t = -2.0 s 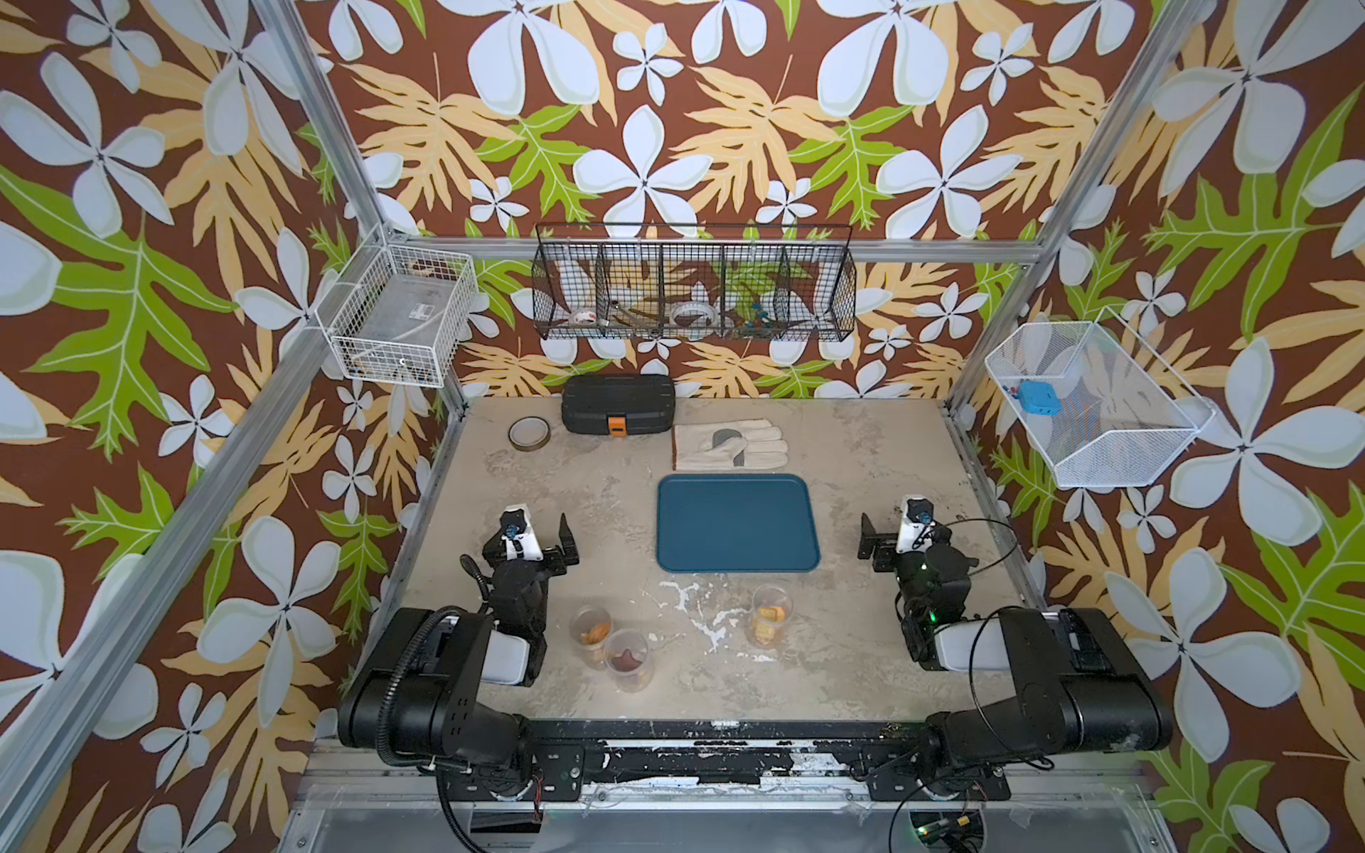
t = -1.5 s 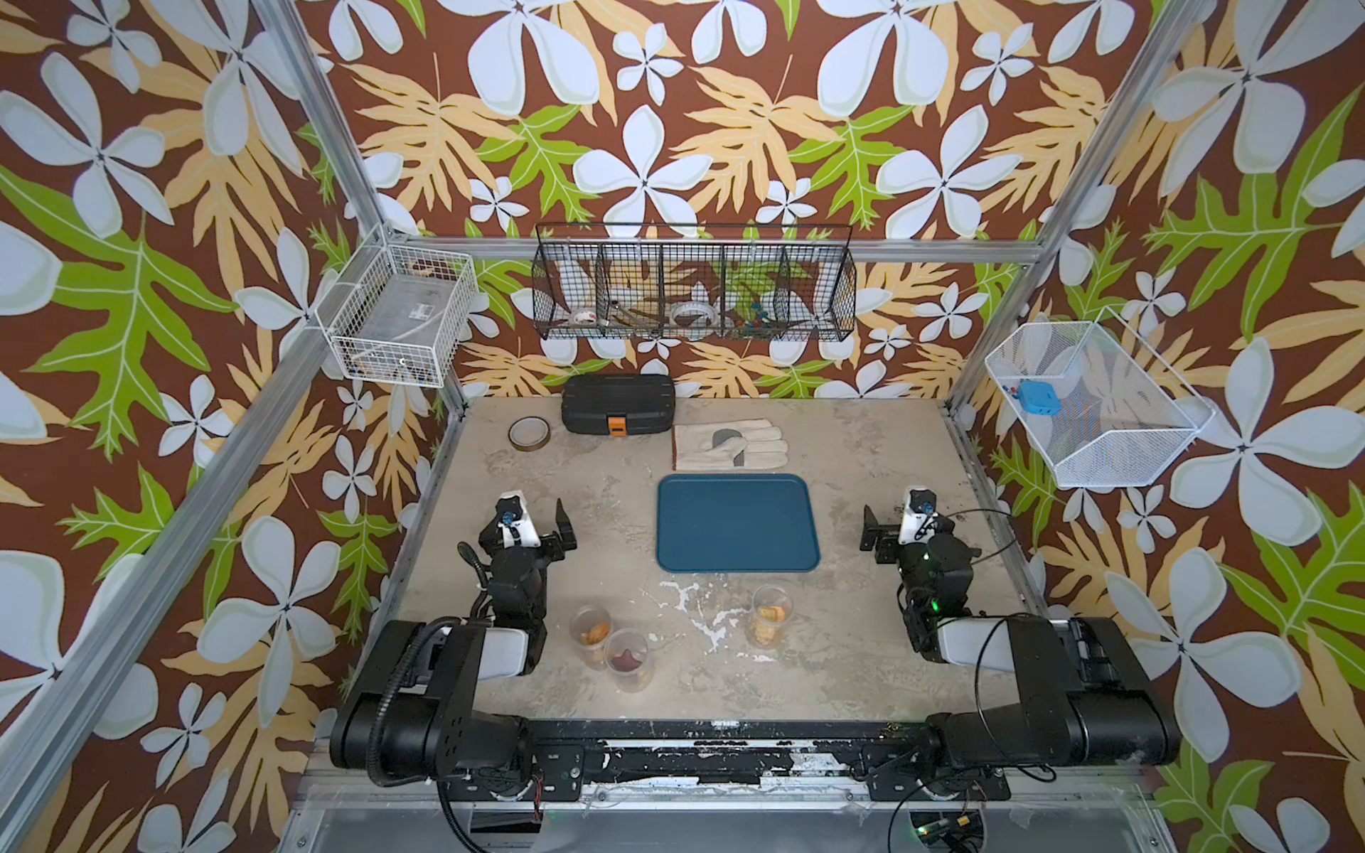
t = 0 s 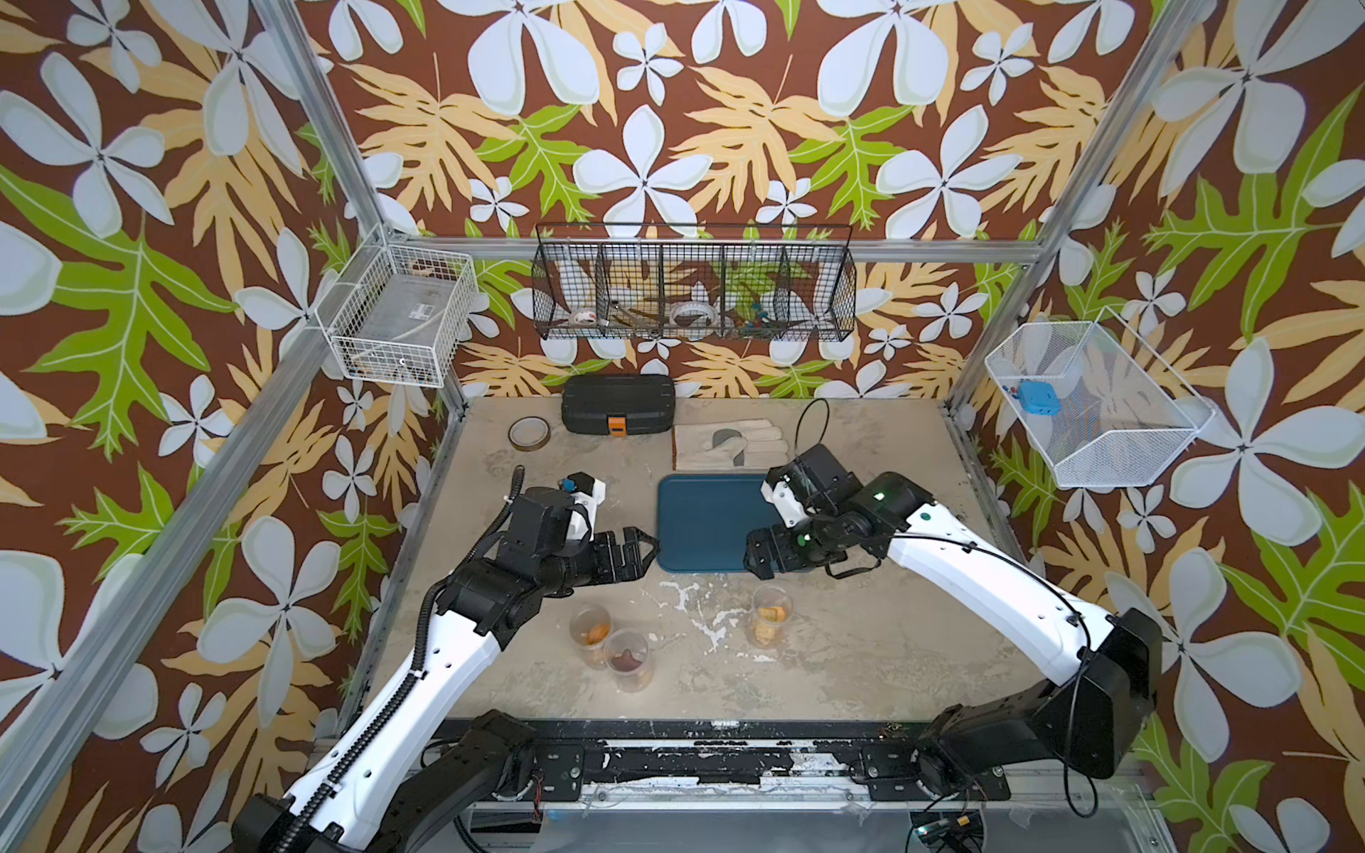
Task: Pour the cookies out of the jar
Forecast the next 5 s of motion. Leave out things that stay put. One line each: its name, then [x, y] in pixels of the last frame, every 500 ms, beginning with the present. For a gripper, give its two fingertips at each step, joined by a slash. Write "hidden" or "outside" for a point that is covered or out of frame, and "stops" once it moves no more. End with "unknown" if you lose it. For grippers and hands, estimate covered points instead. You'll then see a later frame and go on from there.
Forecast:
clear plastic jar: [766, 616] [766, 616] [766, 616] [766, 616] [766, 616] [765, 614] [761, 595] [750, 546] [736, 527] [737, 519] [728, 516]
clear jar lid: [768, 603] [768, 603] [768, 603] [768, 603] [768, 603] [768, 601] [768, 580] [769, 534] [765, 517] stops
pretzel-shaped cookie: [764, 627] [764, 627] [764, 627] [764, 627] [764, 627] [763, 625] [756, 606] [741, 554] [728, 531] [728, 522] [719, 519]
square cracker cookie: [766, 621] [766, 621] [766, 621] [766, 621] [766, 621] [765, 619] [759, 603] [747, 556] [735, 533] [739, 524] [730, 521]
orange fish-shaped cookie: [772, 612] [772, 612] [772, 612] [772, 612] [772, 612] [771, 611] [763, 595] [750, 549] [739, 527] [743, 519] [734, 514]
orange fish-shaped cookie: [761, 623] [761, 623] [761, 623] [761, 623] [761, 623] [761, 621] [753, 602] [735, 549] [722, 525] [723, 515] [710, 512]
robot's left gripper: [614, 554]/[661, 547] [615, 552]/[662, 546] [612, 553]/[661, 547] [611, 556]/[660, 550] [609, 559]/[658, 553] [607, 561]/[656, 555] [607, 561]/[656, 555] [623, 530]/[672, 522] [645, 523]/[689, 510] [660, 528]/[686, 504] [677, 537]/[685, 508]
robot's right gripper: [747, 565]/[798, 554] [742, 591]/[795, 579] [747, 605]/[796, 593] [748, 613]/[796, 601] [749, 618]/[792, 606] [751, 618]/[788, 608] [749, 602]/[783, 593] [744, 536]/[774, 536] [742, 519]/[768, 522] [755, 512]/[771, 519] [753, 510]/[761, 518]

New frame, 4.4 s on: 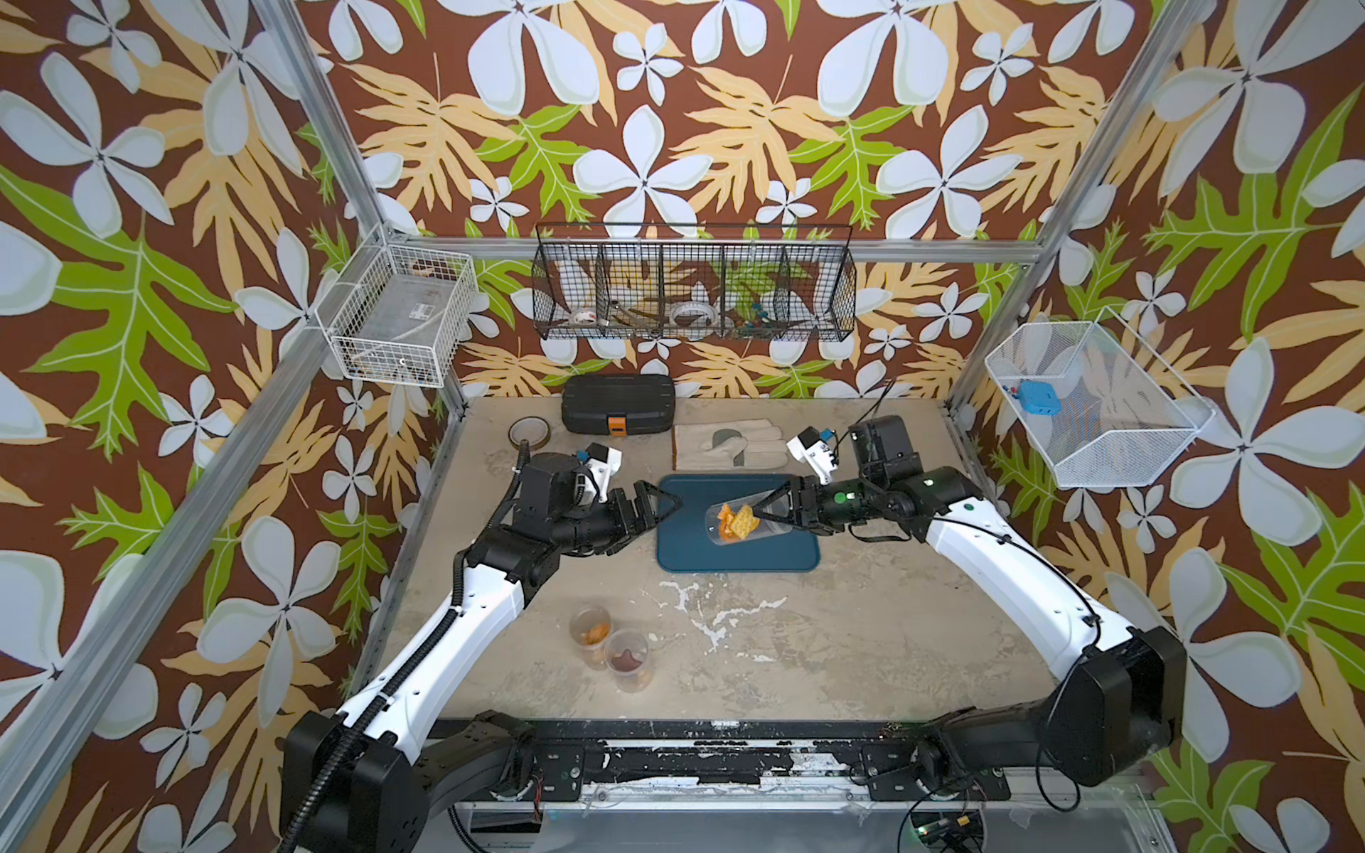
clear plastic jar: [738, 520] [732, 516] [718, 515] [714, 510] [714, 510] [713, 514] [712, 519] stops
pretzel-shaped cookie: [729, 522] [723, 518] [705, 519] [700, 516] [699, 517] [698, 519] [698, 522] stops
square cracker cookie: [740, 525] [734, 520] [719, 521] [712, 516] [712, 517] [711, 520] [711, 524] stops
orange fish-shaped cookie: [744, 520] [738, 514] [721, 515] [714, 511] [712, 510] [711, 513] [711, 516] [712, 521] stops
orange fish-shaped cookie: [725, 516] [714, 512] [694, 514] [688, 515] [686, 521] [684, 525] [683, 528] stops
robot's left gripper: [652, 525]/[683, 503] [674, 539]/[686, 511] [687, 517]/[688, 487] [703, 519]/[700, 487] [702, 517]/[700, 496] [702, 516]/[698, 496] [703, 522]/[701, 502] [701, 525]/[700, 506] stops
robot's right gripper: [755, 512]/[774, 519] [755, 510]/[765, 518] [741, 506]/[745, 514] stops

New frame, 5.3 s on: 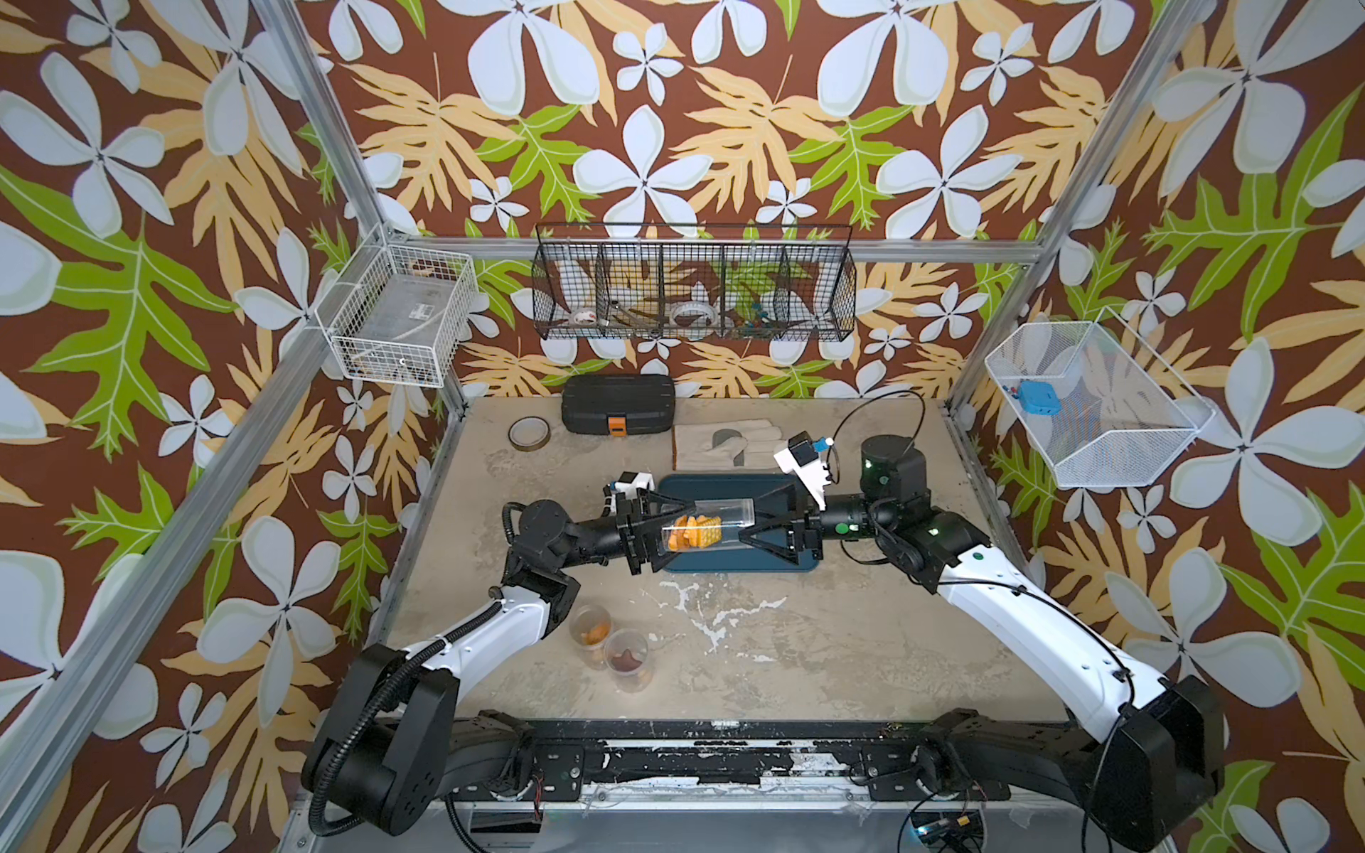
clear jar lid: [751, 522] [751, 520] [752, 519] [753, 518] [753, 515] [753, 514] [754, 511] [758, 514] [760, 527] [761, 533] [796, 521]
robot's right gripper: [740, 535]/[745, 508] [763, 483]/[777, 498] [754, 505]/[759, 536] [747, 507]/[749, 533] [745, 506]/[746, 531] [744, 501]/[744, 523] [745, 505]/[747, 514] [755, 528]/[757, 509] [753, 547]/[757, 506] [755, 548]/[759, 511] [772, 527]/[782, 493]

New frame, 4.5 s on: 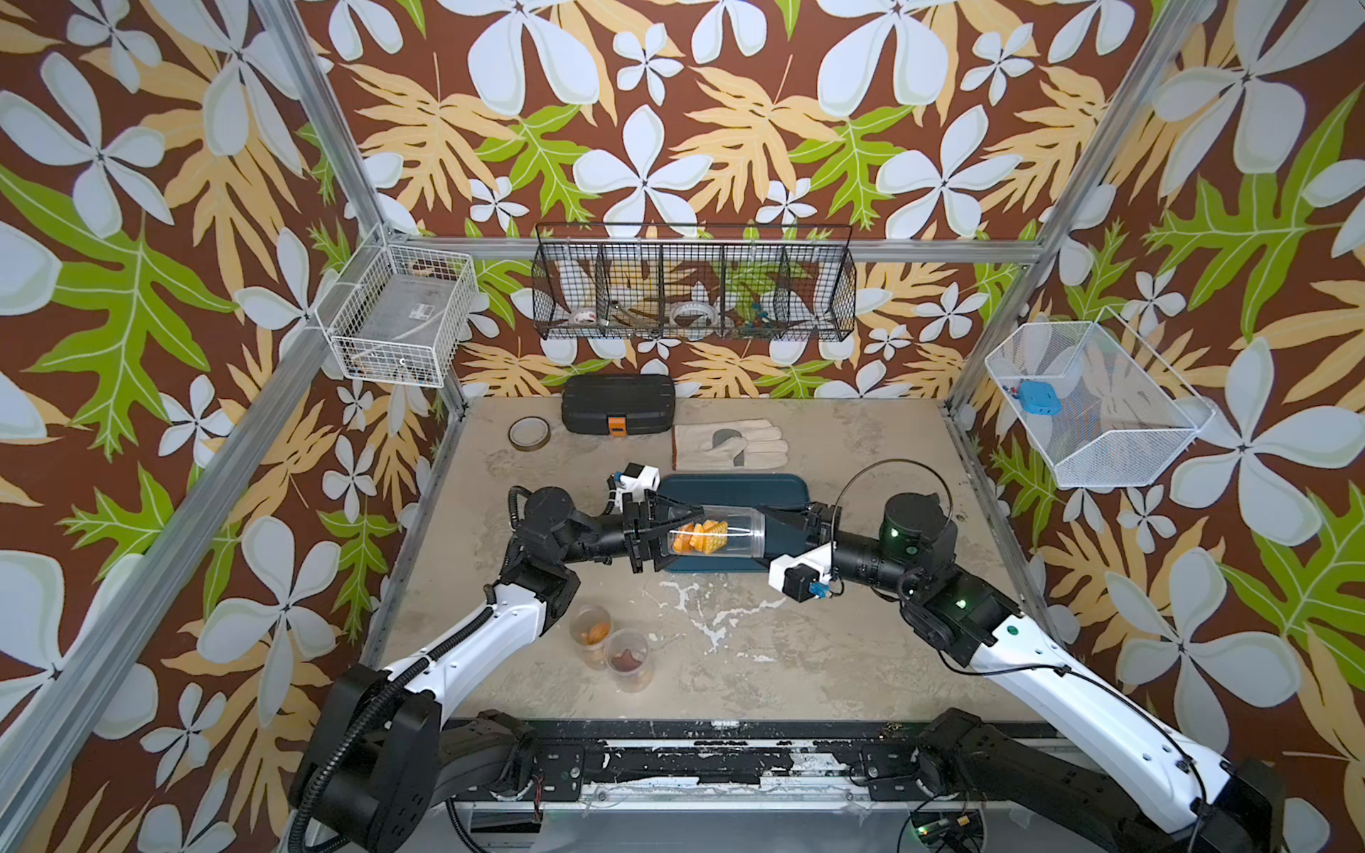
clear plastic jar: [712, 533] [711, 525] [709, 523] [703, 539] [703, 543] [703, 530] [701, 515] [697, 522] [702, 516] [694, 515] [691, 513]
clear jar lid: [761, 533] [796, 521] [832, 514] [860, 522] [855, 533] stops
robot's left gripper: [701, 536]/[700, 511] [698, 536]/[698, 508] [695, 523]/[699, 498] [687, 544]/[694, 521] [686, 548]/[693, 525] [694, 536]/[702, 513] [690, 517]/[702, 498] [683, 525]/[699, 507] stops
robot's right gripper: [755, 548]/[759, 511] [772, 527]/[782, 493] [818, 499]/[846, 487] [851, 520]/[880, 526] [841, 522]/[889, 531] [814, 478]/[858, 490] [801, 508]/[841, 522] stops

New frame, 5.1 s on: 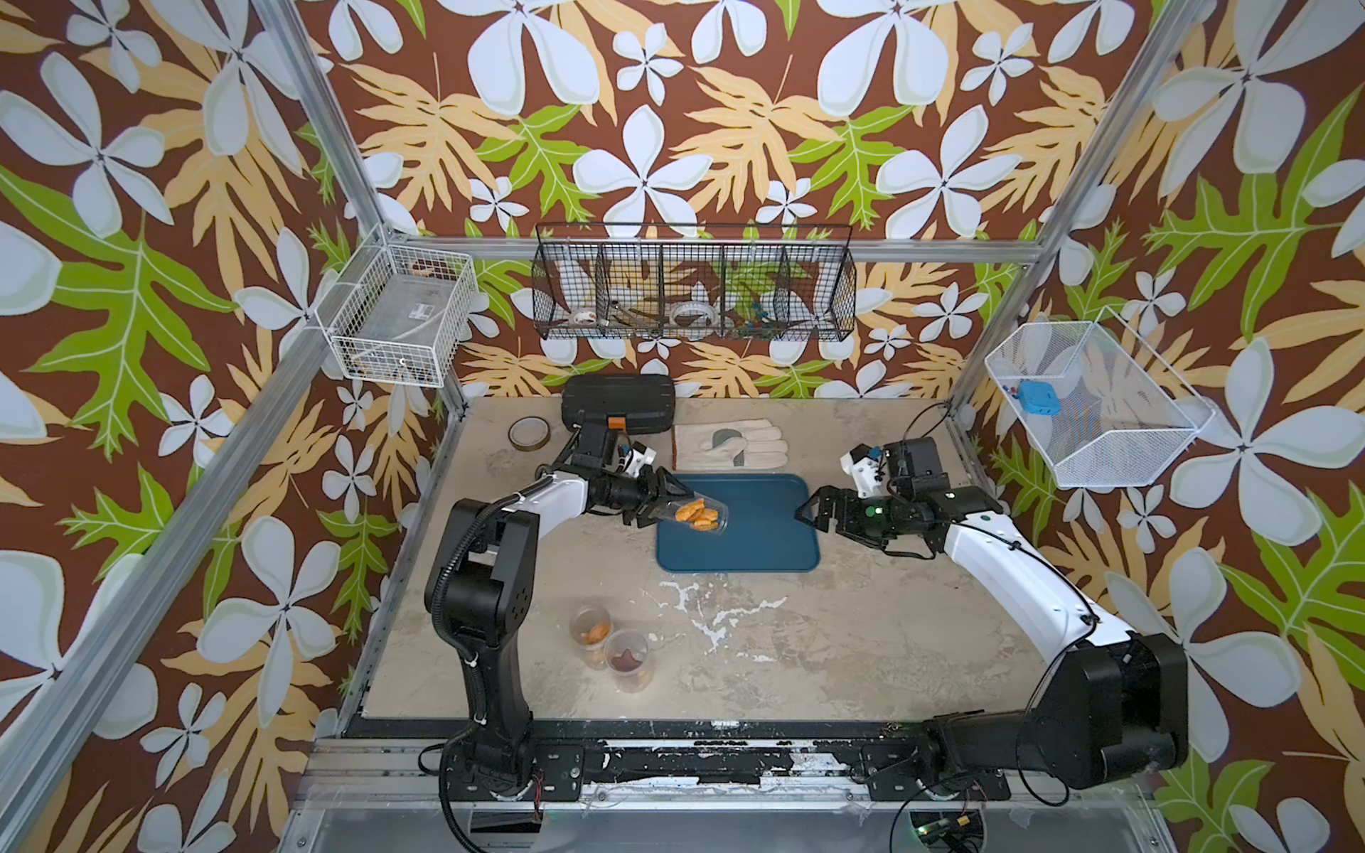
clear plastic jar: [691, 512] [698, 514] [700, 514] [703, 511] [710, 506] [705, 493] [702, 506] [700, 517] [691, 510] [699, 497] [707, 477]
pretzel-shaped cookie: [695, 512] [702, 514] [705, 515] [710, 511] [718, 504] [711, 492] [710, 511] [715, 523] [721, 501] stops
square cracker cookie: [704, 522] [710, 524] [714, 524] [719, 520] [728, 513] [722, 501] [715, 517] [721, 531] [747, 522] stops
orange fish-shaped cookie: [706, 516] [713, 519] [716, 519] [722, 514] [732, 506] [727, 492] [734, 519] [744, 547] stops
orange fish-shaped cookie: [689, 510] [694, 512] [697, 511] [703, 507] [710, 502] [697, 489] [698, 502] [706, 520] [729, 535] stops
robot's left gripper: [678, 514]/[693, 496] [684, 522]/[697, 501] [688, 515]/[701, 495] [684, 525]/[700, 506] [701, 513]/[700, 486] [698, 506]/[699, 481] [694, 504]/[714, 489] [685, 516]/[705, 500] [678, 503]/[702, 492] [678, 500]/[699, 485] [694, 485]/[693, 458]
robot's right gripper: [796, 515]/[835, 529] [794, 514]/[834, 528] [794, 513]/[833, 527] [794, 515]/[833, 528] [787, 516]/[824, 531] [787, 513]/[823, 527] [786, 513]/[822, 527] [786, 514]/[822, 528] [786, 514]/[823, 528] [783, 502]/[817, 517] [764, 454]/[779, 472]

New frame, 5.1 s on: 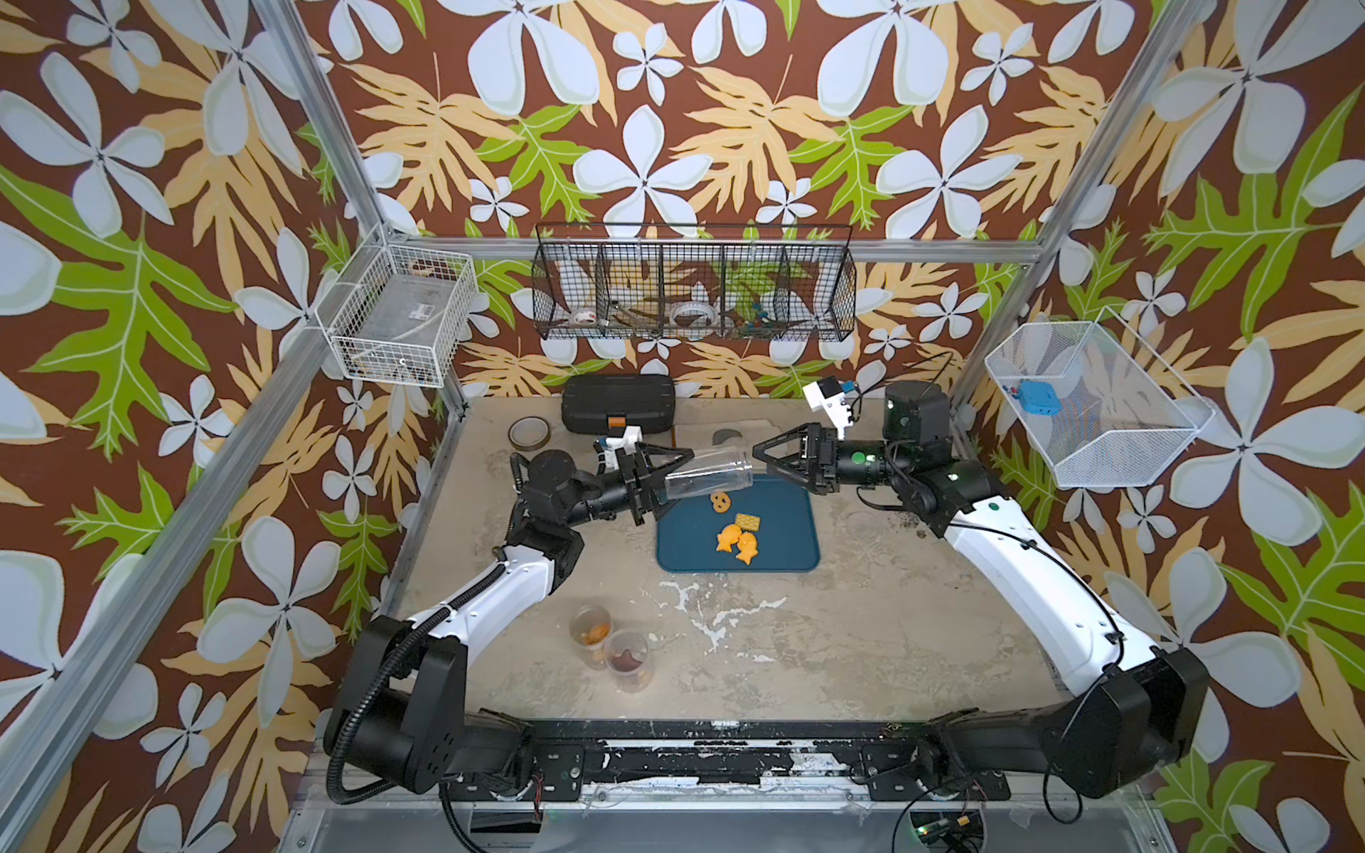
clear plastic jar: [708, 471] [710, 471] [714, 471] [717, 471] [719, 471] [717, 478] [750, 452] [805, 459] [844, 471] [838, 481] [833, 491]
robot's left gripper: [695, 482]/[692, 454] [699, 479]/[694, 451] [705, 479]/[700, 451] [707, 479]/[702, 452] [709, 478]/[705, 451] [711, 487]/[703, 443] [668, 491]/[668, 447] [625, 526]/[650, 486] [626, 541]/[655, 503] stops
robot's right gripper: [755, 452]/[768, 467] [741, 460]/[752, 477] [738, 454]/[746, 471] [739, 455]/[745, 472] [738, 456]/[743, 472] [738, 460]/[743, 475] [767, 443]/[778, 457] [804, 447]/[831, 453] [837, 466]/[868, 464] [833, 474]/[863, 471] [818, 480]/[853, 476]

